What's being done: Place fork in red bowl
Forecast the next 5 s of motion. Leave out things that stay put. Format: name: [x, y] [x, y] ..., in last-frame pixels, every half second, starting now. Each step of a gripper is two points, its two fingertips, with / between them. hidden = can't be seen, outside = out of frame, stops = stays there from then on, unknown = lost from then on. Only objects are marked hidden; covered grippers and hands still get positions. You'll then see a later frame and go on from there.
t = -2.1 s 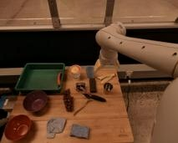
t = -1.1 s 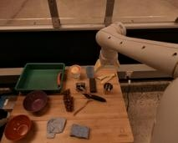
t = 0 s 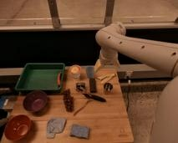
robot's right gripper: [97, 72]/[116, 67] [84, 73]/[102, 67] [71, 83]/[88, 74] [71, 84]/[88, 75] [74, 93]/[91, 86] [73, 98]/[91, 93] [75, 99]/[92, 95] [76, 100]/[94, 97] [77, 103]/[95, 101] [77, 104]/[94, 103] [74, 105]/[91, 103]

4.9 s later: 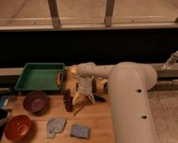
metal fork: [83, 107] [82, 107] [80, 107] [82, 105] [84, 102] [85, 98] [82, 88] [71, 88] [61, 88] [56, 91] [50, 97]
small black and silver clip: [81, 87] hidden hidden hidden hidden [83, 85] stops
robot's right gripper: [75, 105]/[92, 103] [75, 106]/[87, 104] [80, 104]/[82, 104] [81, 104]/[82, 104] [82, 102]/[83, 102] [86, 91]/[87, 91] [82, 82]/[83, 82] [66, 80]/[67, 80] [55, 80]/[57, 79] [56, 82]/[57, 81] [48, 87]/[49, 86]

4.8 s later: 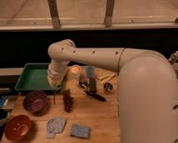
metal fork: [55, 94] [43, 101] [30, 109] [31, 110] [29, 113] [23, 117] [18, 121] [18, 124] [21, 126] [21, 125] [21, 123]
robot's right gripper: [53, 86]/[54, 85] [38, 90]/[40, 90] [27, 101]/[28, 100] [28, 101]/[29, 100] [26, 104]/[27, 103] [18, 104]/[20, 103] [12, 111]/[13, 111] [15, 117]/[16, 116] [12, 122]/[24, 115] [10, 124]/[25, 114] [10, 122]/[25, 112]

